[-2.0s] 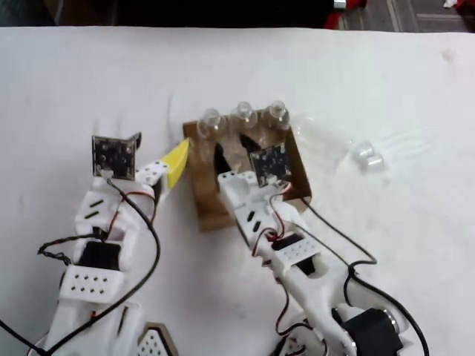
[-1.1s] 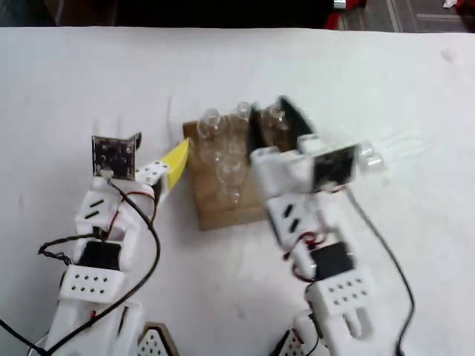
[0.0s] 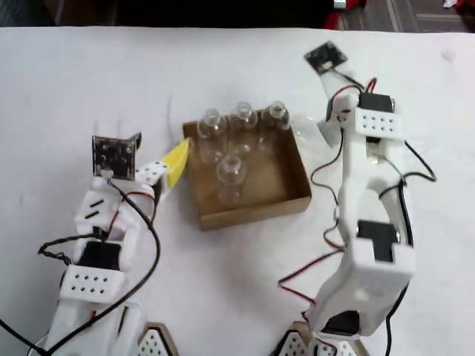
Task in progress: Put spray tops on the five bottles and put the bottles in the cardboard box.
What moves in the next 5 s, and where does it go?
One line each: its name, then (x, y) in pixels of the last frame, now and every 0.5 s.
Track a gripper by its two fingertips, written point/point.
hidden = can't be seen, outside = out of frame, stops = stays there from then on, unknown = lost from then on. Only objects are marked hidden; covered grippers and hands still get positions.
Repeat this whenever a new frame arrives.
clear plastic bottle: (322, 139) (321, 137) (320, 134) (320, 134) (319, 135) (323, 138) (363, 153) (383, 183) (381, 195) (383, 196) (382, 202)
right gripper: (335, 142)/(355, 125) (327, 150)/(347, 132) (328, 150)/(348, 132) (326, 151)/(346, 132) (326, 155)/(343, 135) (332, 161)/(347, 142) (377, 176)/(392, 157) (406, 205)/(420, 185) (407, 218)/(420, 198) (403, 211)/(418, 189) (375, 197)/(390, 172)

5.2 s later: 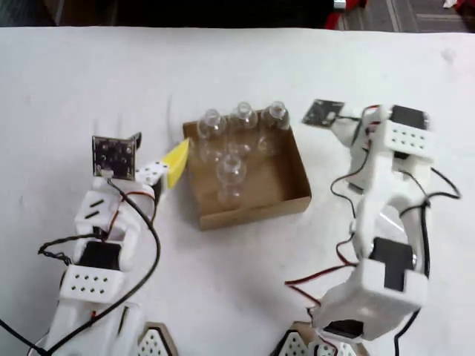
clear plastic bottle: (381, 205) (380, 202) (379, 200) (378, 198) (378, 198) (378, 198) (380, 193) (383, 175) hidden (304, 134) (292, 147)
right gripper: (357, 191)/(373, 165) (355, 194)/(374, 168) (354, 197)/(375, 172) (353, 198)/(373, 175) (355, 197)/(371, 179) (355, 196)/(371, 179) (357, 187)/(373, 171) (354, 147)/(372, 136) (315, 130)/(334, 122) (291, 116)/(311, 109) (281, 122)/(300, 118)

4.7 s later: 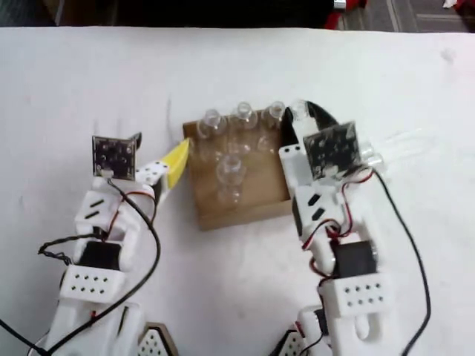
clear plastic bottle: (304, 134) (285, 155) (280, 161) (277, 164) (276, 167) (278, 170) (281, 173) (283, 175) (281, 175) stops
right gripper: (287, 107)/(307, 101) (277, 132)/(295, 129) (273, 140)/(292, 138) (271, 142)/(290, 142) (270, 144)/(288, 144) (270, 147)/(292, 144) (272, 150)/(299, 145) (272, 152)/(303, 145) (274, 151)/(308, 145) (281, 151)/(332, 145) (338, 143)/(381, 162)

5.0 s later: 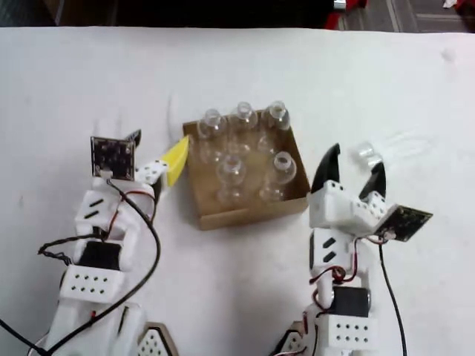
white spray top with tube: (174, 142) (174, 142) (174, 142) (174, 142) (174, 142) (174, 143) (170, 146) (163, 148) (160, 149) (160, 149) (157, 159)
left gripper: (140, 130)/(189, 136) (140, 130)/(189, 136) (122, 121)/(170, 126) (102, 116)/(147, 117) (130, 113)/(172, 119) (143, 116)/(178, 118) (140, 123)/(167, 125) (122, 127)/(144, 128) (115, 128)/(137, 131) (126, 124)/(154, 137) (105, 132)/(133, 149)
right gripper: (338, 143)/(381, 162) (363, 148)/(404, 174) (350, 155)/(391, 179) stops

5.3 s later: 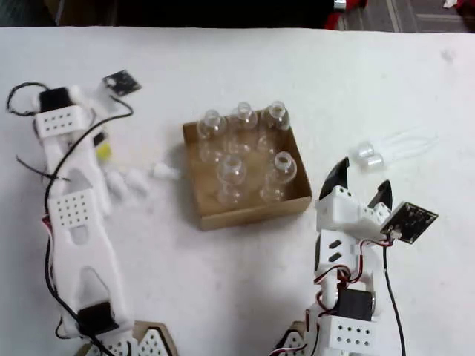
white spray top with tube: (128, 174) (128, 179) (131, 183) (134, 184) (134, 184) (134, 184) hidden hidden hidden hidden hidden
white spray top with tube: (110, 177) (103, 191) (101, 205) (101, 210) (101, 210) hidden hidden hidden hidden hidden hidden
left gripper: (82, 141)/(107, 158) (59, 163)/(81, 184) (48, 158)/(70, 184) (63, 131)/(82, 156) (93, 116)/(107, 135) (127, 131)/(135, 154) (148, 146)/(152, 175) (163, 154)/(162, 186) (163, 154)/(164, 180) stops

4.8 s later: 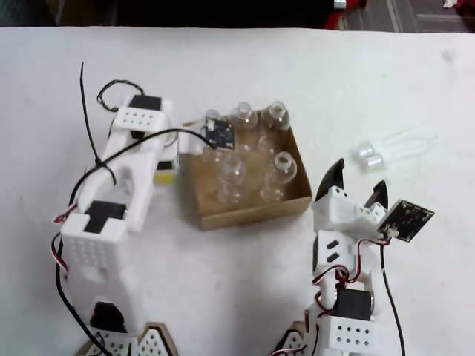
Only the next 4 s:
left gripper: (163, 154)/(164, 182) (163, 156)/(163, 178) (161, 153)/(161, 173) (149, 137)/(150, 159) (127, 133)/(132, 154) (118, 168)/(124, 197) (126, 166)/(139, 191) (136, 169)/(150, 193) (138, 165)/(151, 193)

